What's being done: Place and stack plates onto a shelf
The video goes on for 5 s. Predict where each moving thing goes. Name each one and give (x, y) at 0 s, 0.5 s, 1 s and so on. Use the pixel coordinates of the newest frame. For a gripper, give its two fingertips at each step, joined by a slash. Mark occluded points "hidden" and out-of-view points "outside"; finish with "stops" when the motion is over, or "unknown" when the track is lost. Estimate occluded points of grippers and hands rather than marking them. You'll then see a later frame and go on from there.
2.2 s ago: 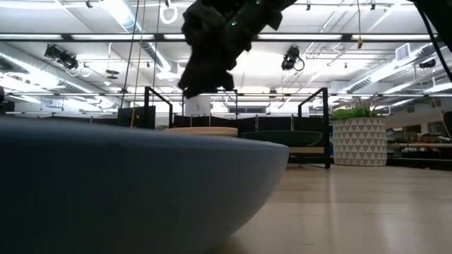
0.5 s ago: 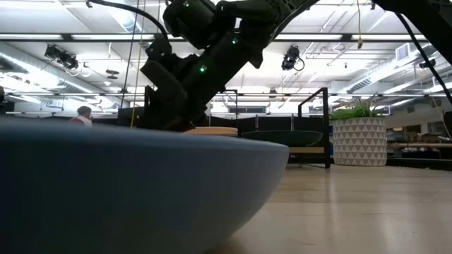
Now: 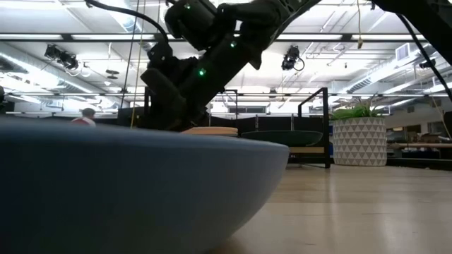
orange plate: hidden hidden hidden hidden hidden hidden (184, 118) (214, 117) (252, 117) (272, 117) (279, 126)
blue plate: (109, 186) (109, 186) (120, 185) (124, 170) (127, 155) (129, 168) (130, 181) stops
robot's right gripper: (140, 139)/(152, 141) (144, 156)/(153, 157) (140, 151)/(147, 153) (146, 158)/(150, 158) (153, 158)/(154, 158) (166, 133)/(167, 133) (186, 108)/(187, 108) (230, 97)/(230, 97) (251, 103)/(251, 103) (262, 108)/(262, 108) (266, 111)/(266, 111)

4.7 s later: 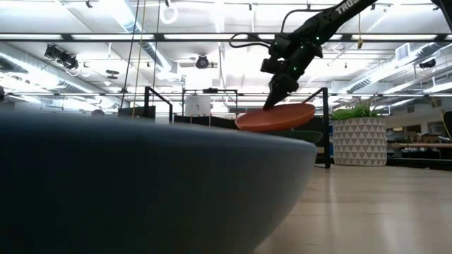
orange plate: (275, 118) (280, 129) stops
blue plate: (131, 183) (131, 183) (131, 183) (131, 183) (131, 183) (131, 183) (131, 183) (131, 183) (131, 183) (131, 183) (128, 106)
robot's right gripper: (263, 109)/(263, 109) (267, 111)/(266, 111) (253, 103)/(252, 104) (220, 63)/(217, 66) (207, 23)/(203, 32) (188, 27)/(186, 38) (146, 50)/(144, 74) (128, 80)/(131, 117) (140, 113)/(139, 137) (145, 131)/(142, 146) (172, 174)/(170, 174)

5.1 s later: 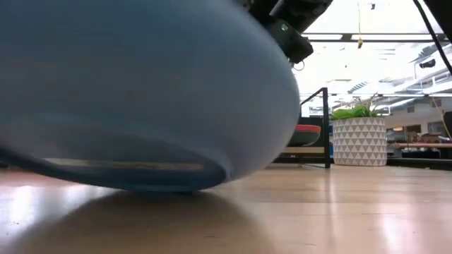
blue plate: (127, 86) (156, 173) (168, 167) (226, 142) (243, 98) (256, 109) (270, 120) (280, 129) stops
robot's left gripper: outside outside outside outside outside outside outside (145, 0)/outside (100, 60)/(101, 45) (92, 122)/(95, 115) (107, 142)/(111, 139)
robot's right gripper: (176, 174)/(175, 173) (191, 167)/(192, 166) (197, 167)/(197, 167) (226, 121)/(226, 121) (251, 86)/(251, 86) (269, 102)/(269, 102) (276, 110)/(276, 110) (263, 87)/(265, 87) (240, 45)/(242, 48) (228, 22)/(230, 26) (225, 17)/(227, 21)

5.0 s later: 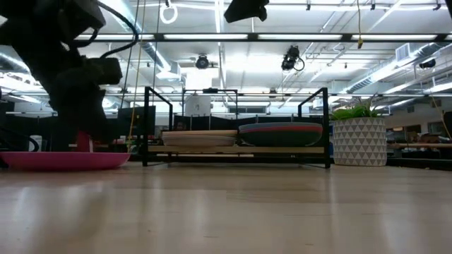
pink plate: (64, 160) (77, 156) (95, 138) (156, 96) (230, 67) (270, 91) (277, 115) (280, 125) stops
robot's left gripper: (107, 142)/(111, 139) (96, 170)/(99, 172) (93, 155)/(93, 154) (165, 19)/(165, 18) (226, 42)/(226, 42) (268, 75)/(268, 75) (272, 108)/(272, 108) (250, 81)/(253, 78) (145, 22)/(140, 6) outside outside
robot's right gripper: (225, 17)/(227, 21) (224, 15)/(226, 19) (224, 16)/(226, 20) (224, 17)/(227, 20) outside outside outside outside outside outside outside

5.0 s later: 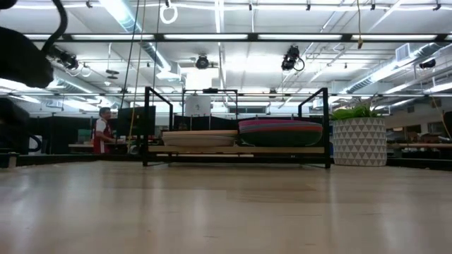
flat peach plate: hidden hidden (158, 37) (208, 80) (210, 105) (202, 126) (200, 130) stops
robot's left gripper: outside outside (130, 90)/(130, 90) (191, 87)/(191, 87) (191, 109)/(192, 109) (184, 118)/(186, 119) (195, 89)/(200, 88) (197, 47)/(201, 43) (175, 30)/(178, 20) (151, 27)/(152, 15) (135, 51)/(136, 40)
robot's right gripper: outside outside outside outside outside/(268, 1) outside outside (265, 9)/(266, 12) (282, 18)/(283, 24) (316, 31)/(317, 35) (335, 57)/(335, 57)

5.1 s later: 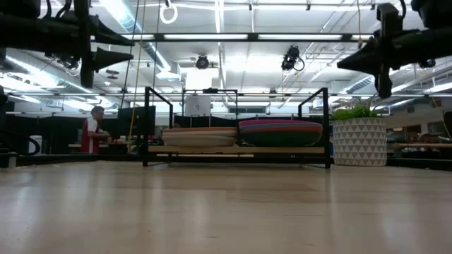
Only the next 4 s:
robot's left gripper: (134, 55)/(135, 44) (130, 71)/(130, 60) (127, 87)/(129, 83) stops
robot's right gripper: (337, 65)/(337, 65) (338, 90)/(338, 90) (339, 99)/(339, 99) stops

